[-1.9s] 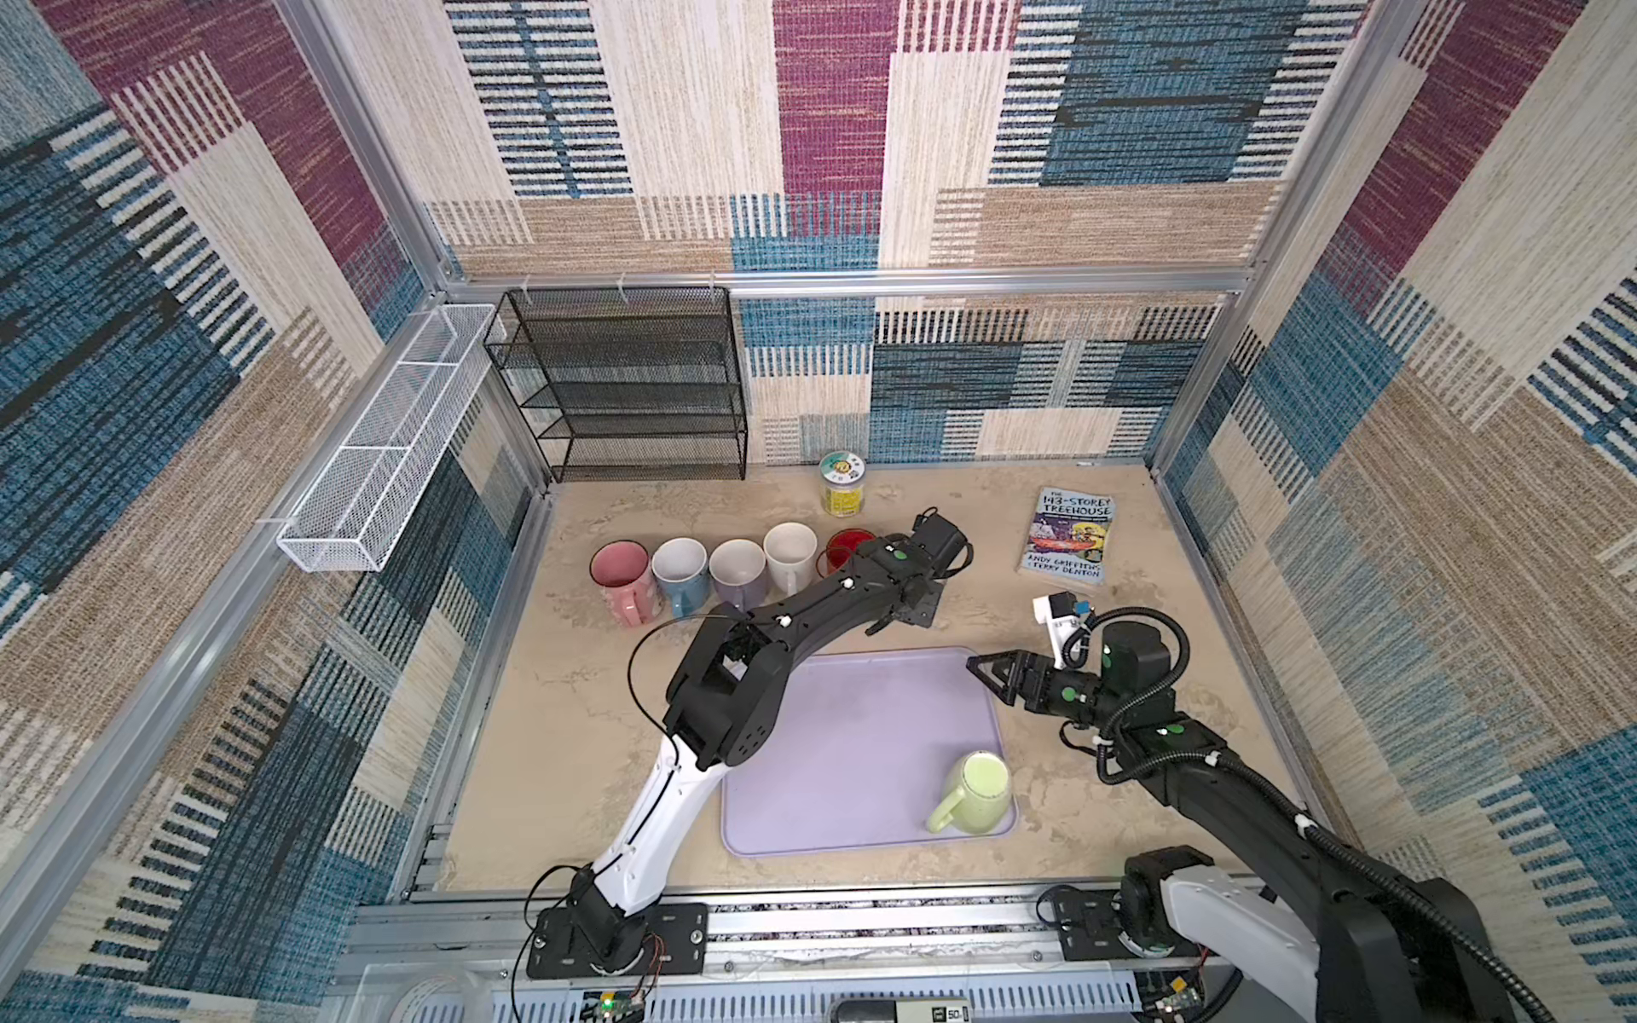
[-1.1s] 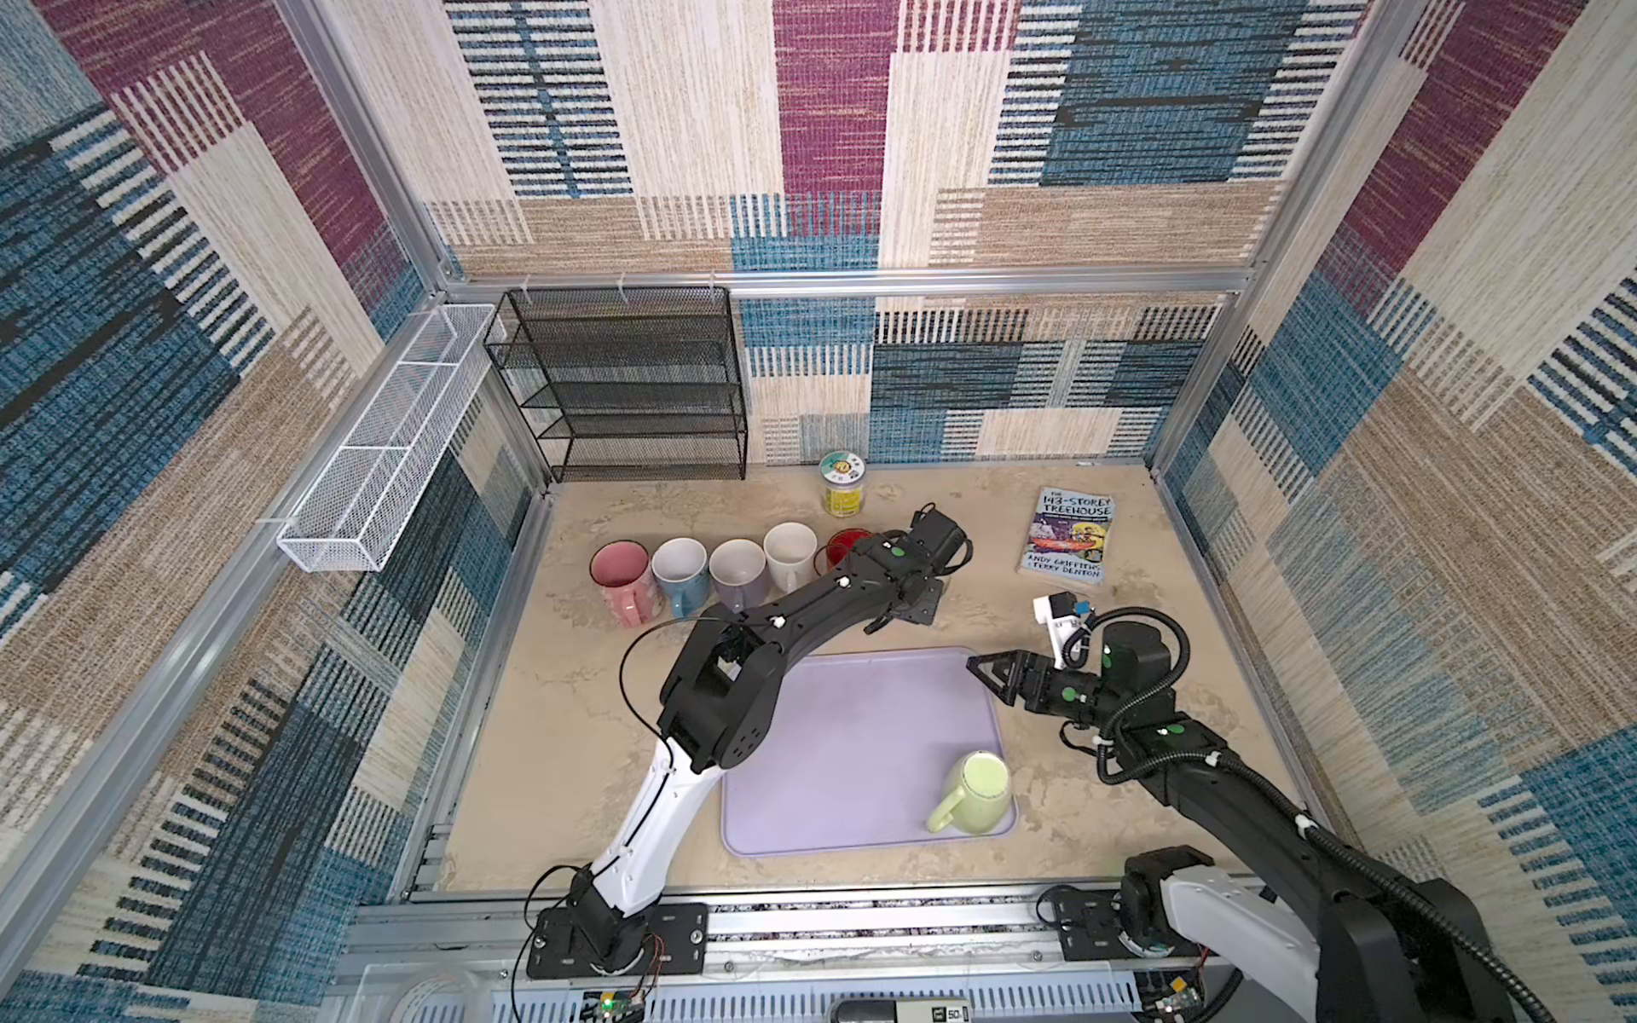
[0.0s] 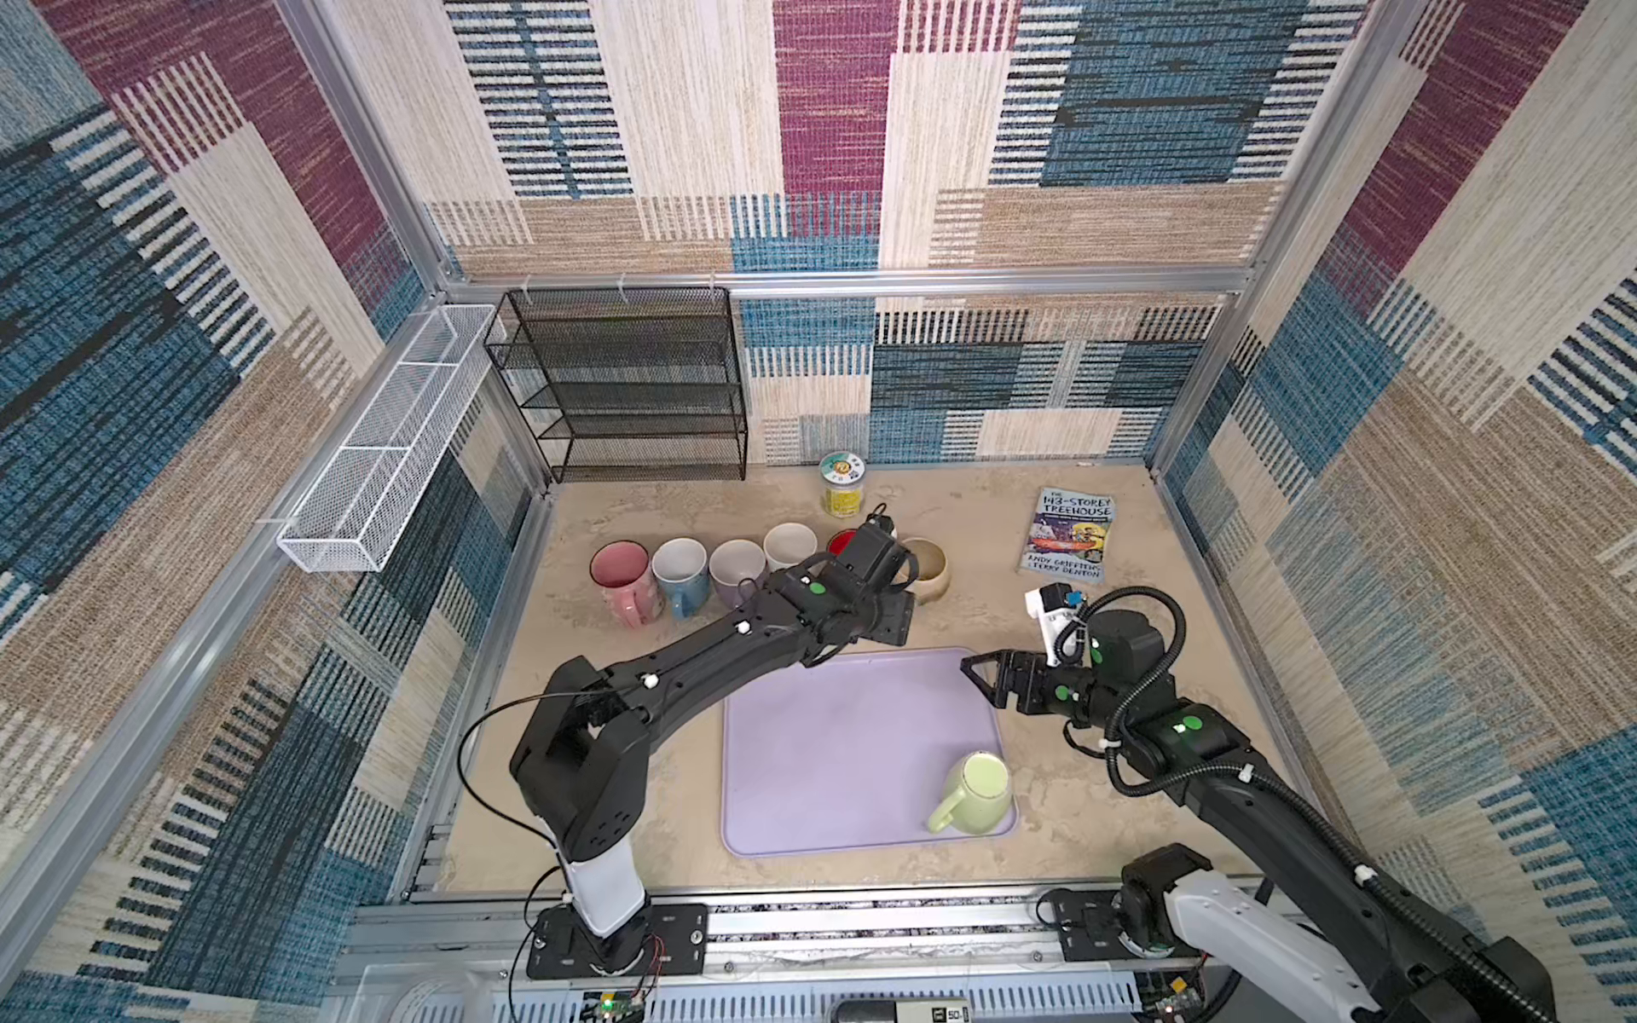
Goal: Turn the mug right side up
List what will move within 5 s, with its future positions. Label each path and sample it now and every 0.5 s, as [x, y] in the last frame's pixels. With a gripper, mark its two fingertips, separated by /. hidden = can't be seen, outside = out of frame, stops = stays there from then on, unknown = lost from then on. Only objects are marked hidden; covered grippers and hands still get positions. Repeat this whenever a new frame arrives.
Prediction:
light green mug: [975, 793] [975, 793] [975, 793] [971, 793] [958, 791] [938, 788] [934, 785] [924, 772] [909, 744] [894, 712] [891, 700]
robot's left gripper: [860, 604]/[906, 615] [830, 636]/[882, 646] [821, 653]/[873, 661] [824, 657]/[875, 666] [826, 655]/[877, 663] [812, 671]/[861, 680] [807, 672]/[855, 681] [800, 672]/[848, 681] [784, 691]/[829, 701] [793, 703]/[835, 714] [820, 713]/[859, 726]
robot's right gripper: [963, 664]/[1003, 666] [956, 700]/[1003, 703] [965, 735]/[1011, 747] [964, 775]/[1011, 788] [956, 782]/[997, 798] [933, 767]/[971, 782] [942, 798]/[983, 803] [916, 807]/[948, 807] [888, 770]/[922, 772] [884, 709]/[916, 716] [915, 702]/[942, 708]

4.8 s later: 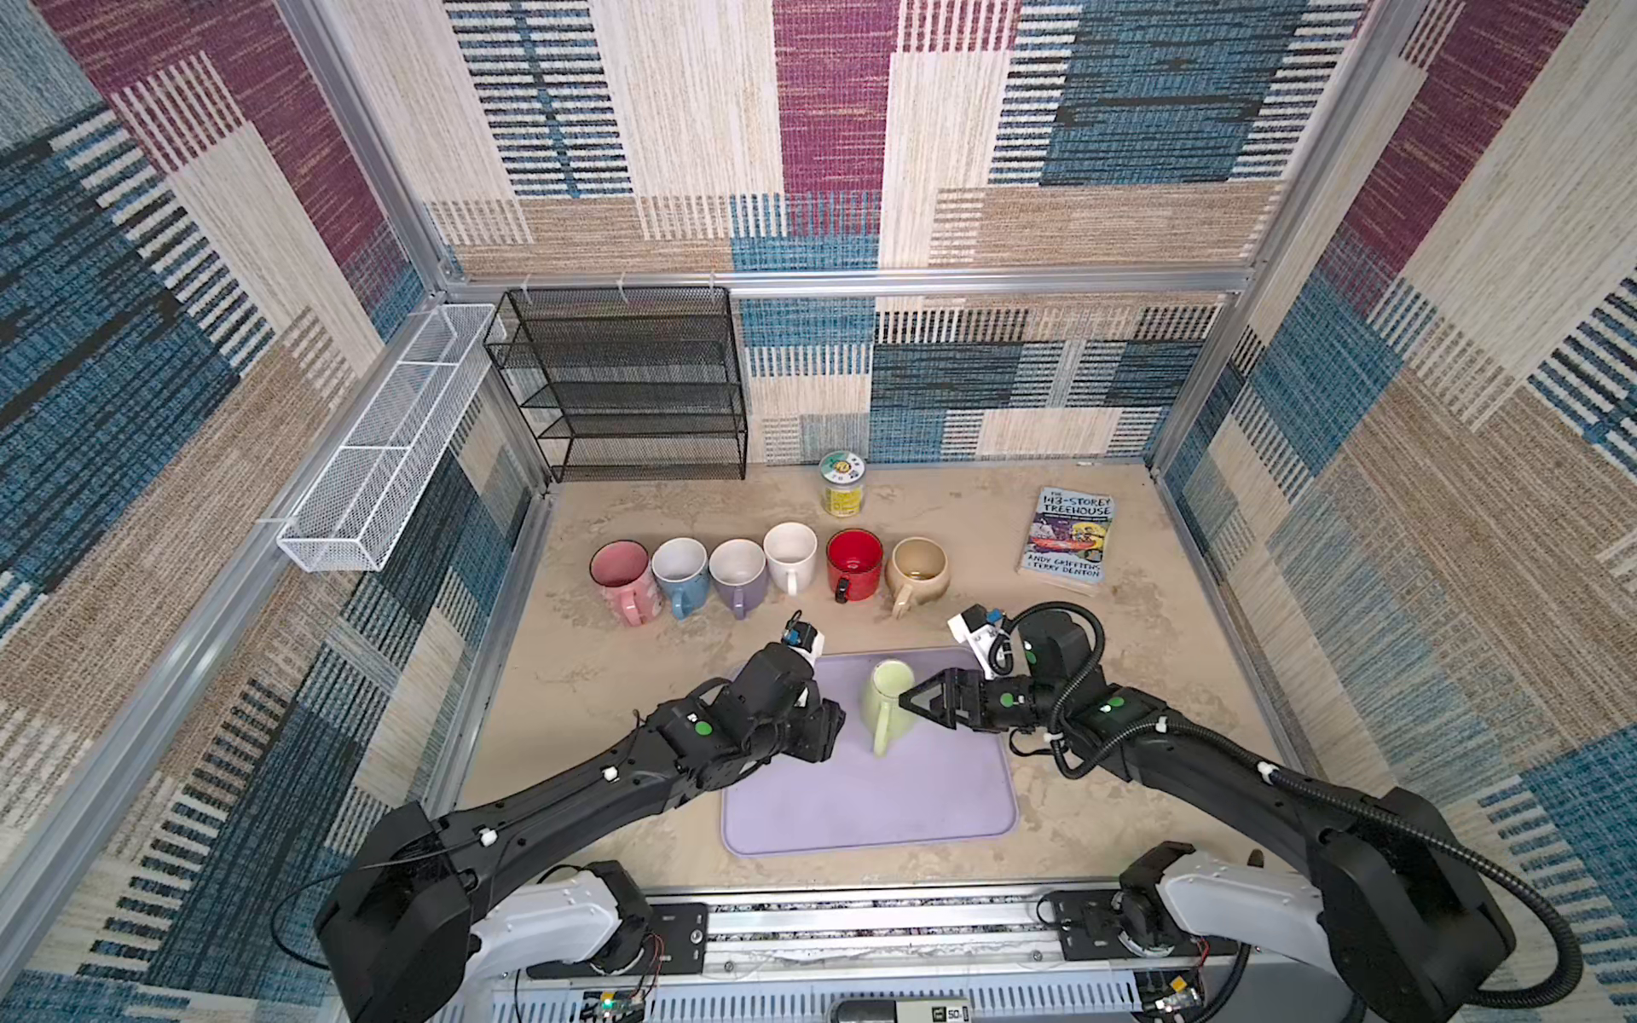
light green mug: [890, 701] [892, 699] [898, 698] hidden hidden hidden hidden [879, 657] [883, 630] [898, 610] [905, 593]
robot's left gripper: [804, 708]/[844, 719] [849, 714]/[885, 728] [873, 701]/[905, 712] [875, 704]/[899, 713] [884, 704]/[895, 709] [882, 705]/[892, 709] [870, 697]/[881, 701] [854, 678]/[863, 679] [871, 657]/[876, 656] [886, 638]/[890, 637] [893, 624]/[896, 622]
robot's right gripper: [901, 701]/[930, 707] [929, 707]/[956, 712] [941, 718]/[969, 721] [946, 722]/[974, 724] [947, 722]/[974, 724] [948, 723]/[975, 726] [941, 727]/[967, 727] [936, 744]/[953, 744] [939, 722]/[944, 722] [933, 681]/[935, 684] [931, 637]/[932, 643]

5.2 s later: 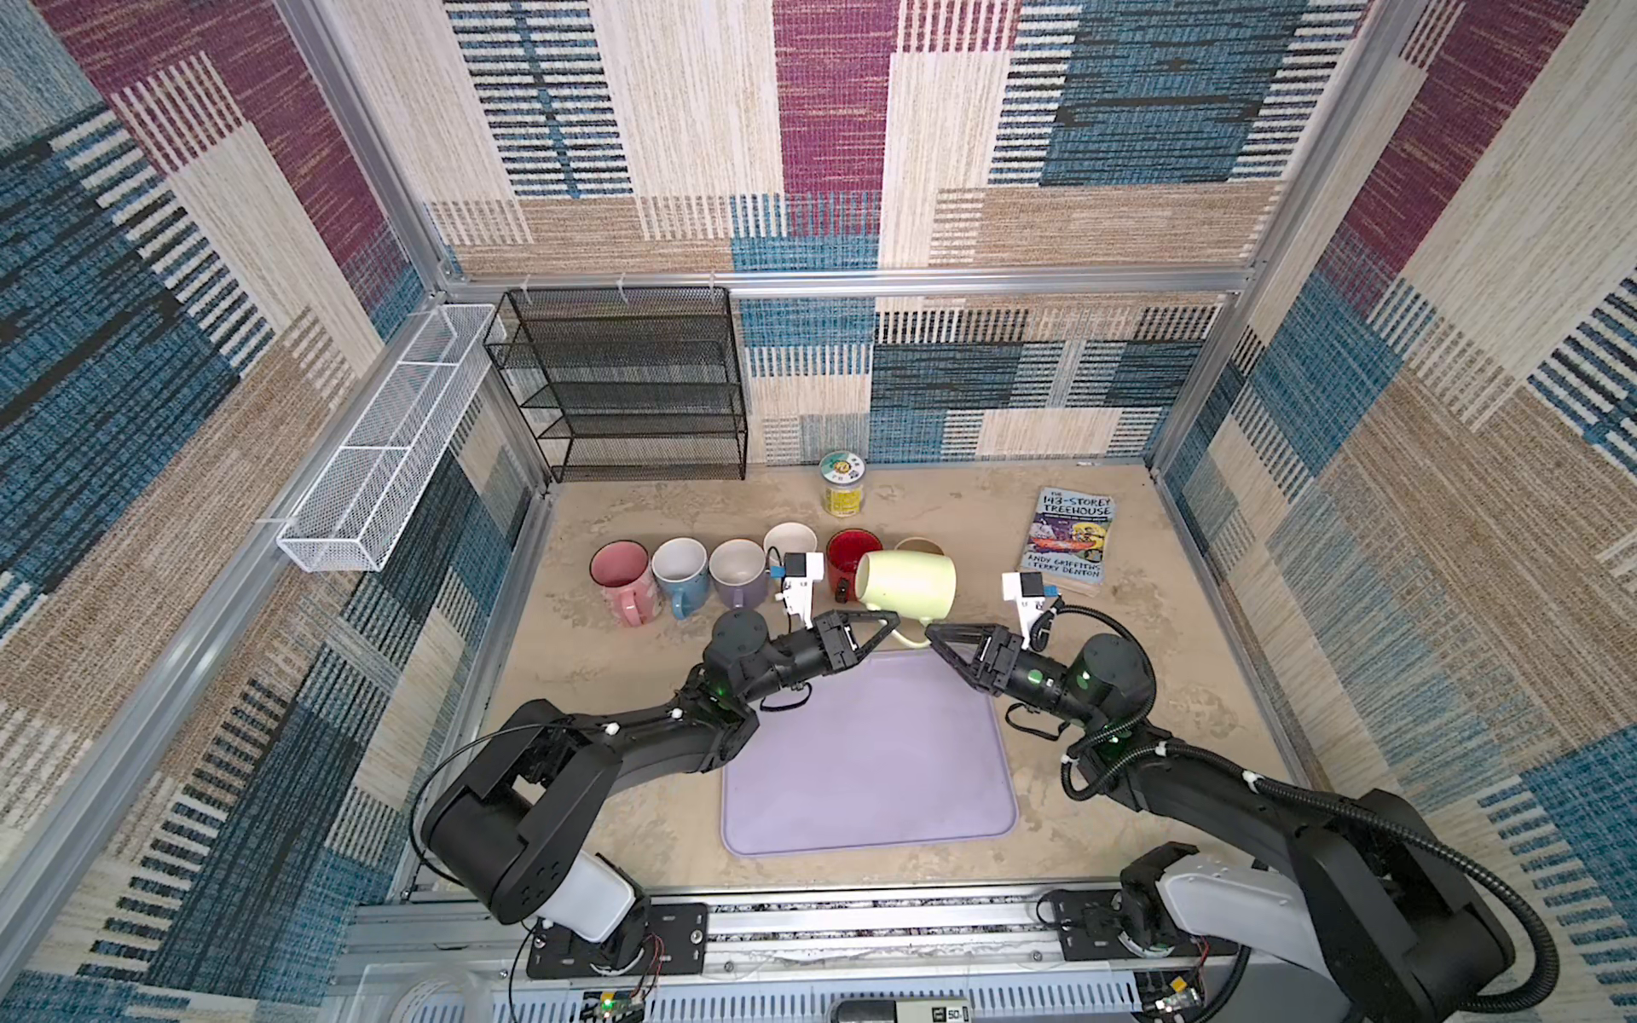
light green mug: [905, 588] [905, 583] [910, 580] [914, 578] [916, 580] [917, 586] [924, 588] [944, 596] [967, 607] [986, 602] [993, 584]
robot's left gripper: [895, 620]/[898, 619] [896, 620]/[899, 618] [898, 617]/[901, 616] [904, 616]/[906, 615] [905, 617]/[907, 616] [883, 621]/[896, 623] [825, 634]/[863, 651] [757, 638]/[817, 655] [713, 647]/[783, 665] [716, 658]/[785, 678] [719, 665]/[787, 684]
robot's right gripper: [928, 630]/[930, 639] [918, 618]/[917, 627] [913, 615]/[910, 622] [909, 618]/[908, 620] [911, 618]/[911, 621] [919, 623]/[918, 626] [927, 626]/[928, 628] [944, 637]/[948, 638] [967, 647]/[974, 648] [988, 641]/[997, 642] [994, 619]/[1003, 620]

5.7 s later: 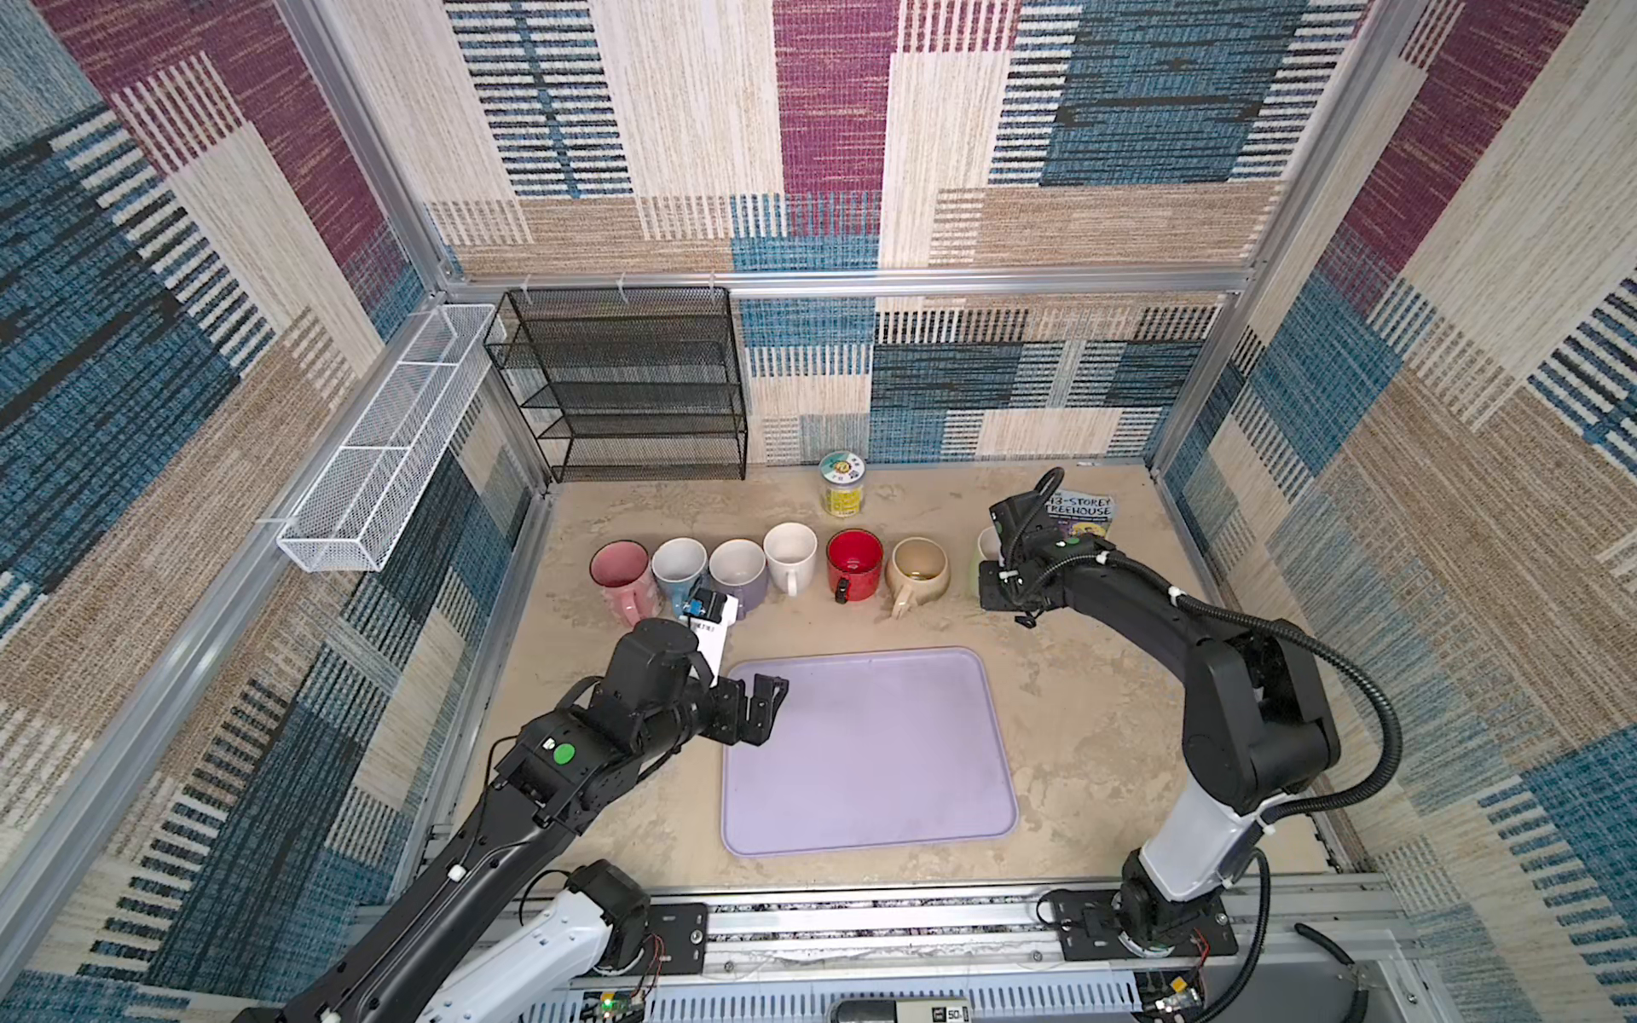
robot's left gripper: [718, 668]/[786, 686] [717, 668]/[785, 686] [716, 668]/[784, 685] [713, 666]/[780, 683] [709, 665]/[777, 680] [683, 662]/[755, 674] [671, 674]/[744, 682] [625, 645]/[694, 636] [621, 621]/[684, 619] [617, 638]/[682, 634] [624, 607]/[689, 608]
robot's right gripper: [997, 592]/[1005, 592] [992, 588]/[1001, 588] [984, 589]/[992, 589] [976, 590]/[991, 590] [972, 571]/[1009, 571] [1001, 577]/[1053, 576] [990, 637]/[1049, 640] [994, 590]/[1057, 594] [1052, 580]/[1119, 591] [1073, 599]/[1142, 613] [1057, 636]/[1126, 640]

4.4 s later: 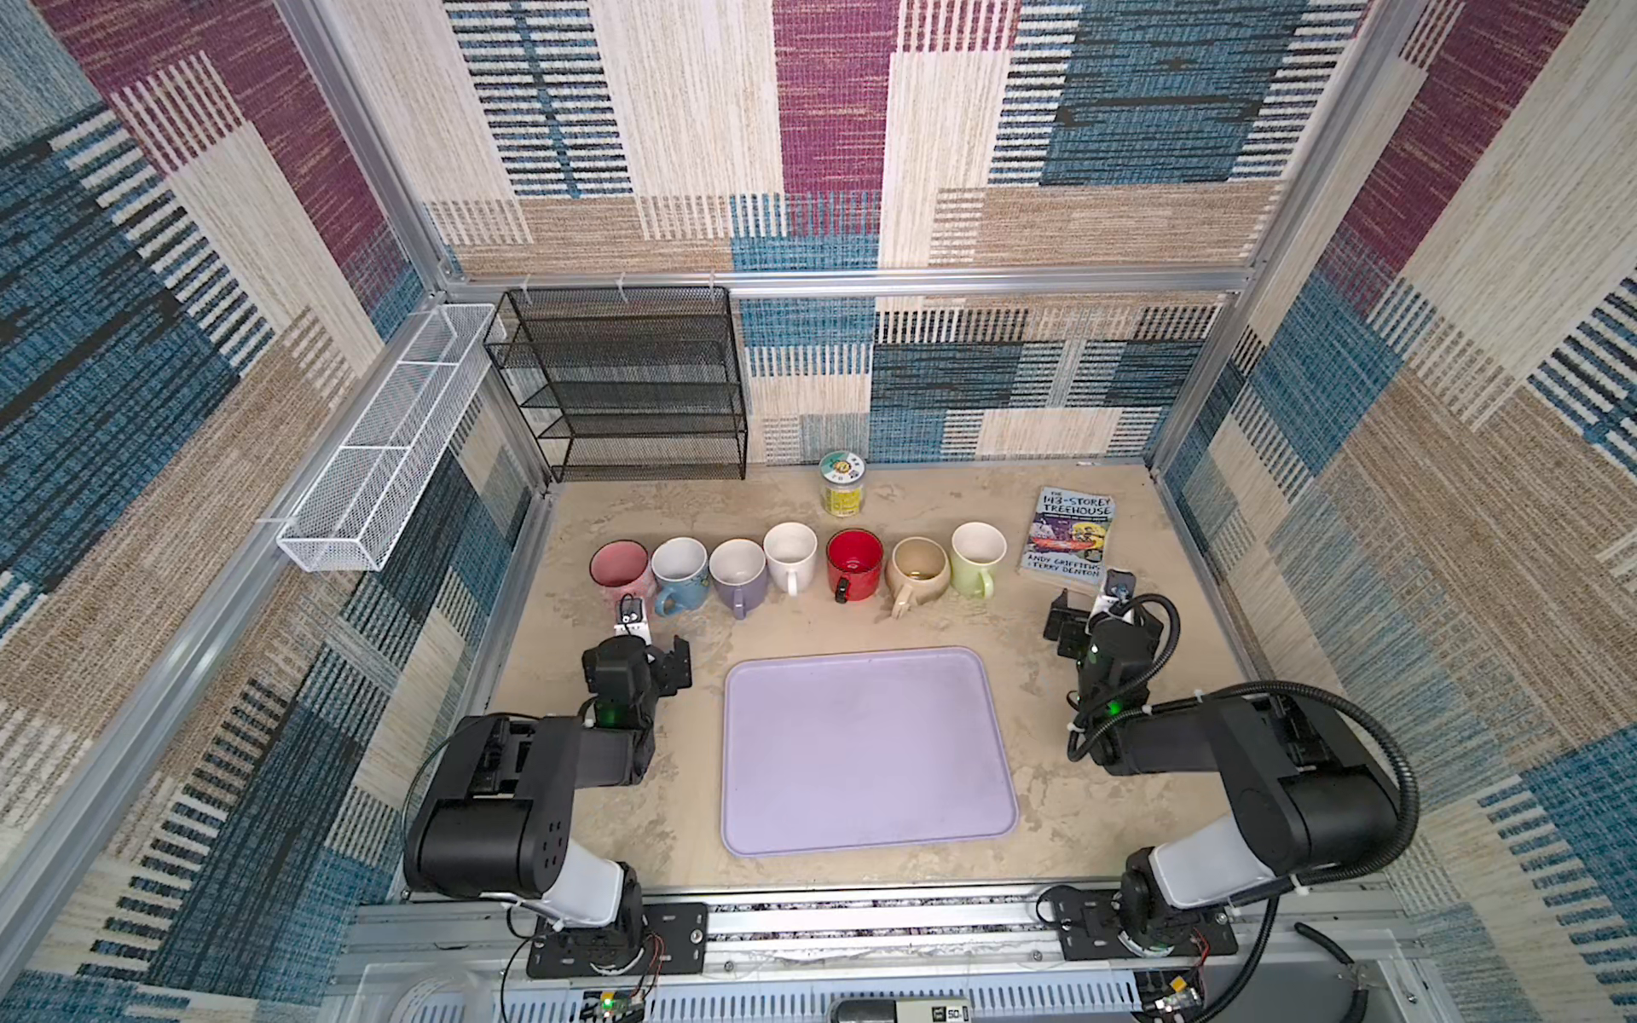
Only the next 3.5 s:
robot's left gripper: [612, 646]/[677, 640] [626, 617]/[691, 618] [624, 608]/[685, 609] [625, 609]/[686, 610] [627, 610]/[688, 610] [627, 610]/[688, 610] [627, 610]/[688, 611] [617, 590]/[680, 590]

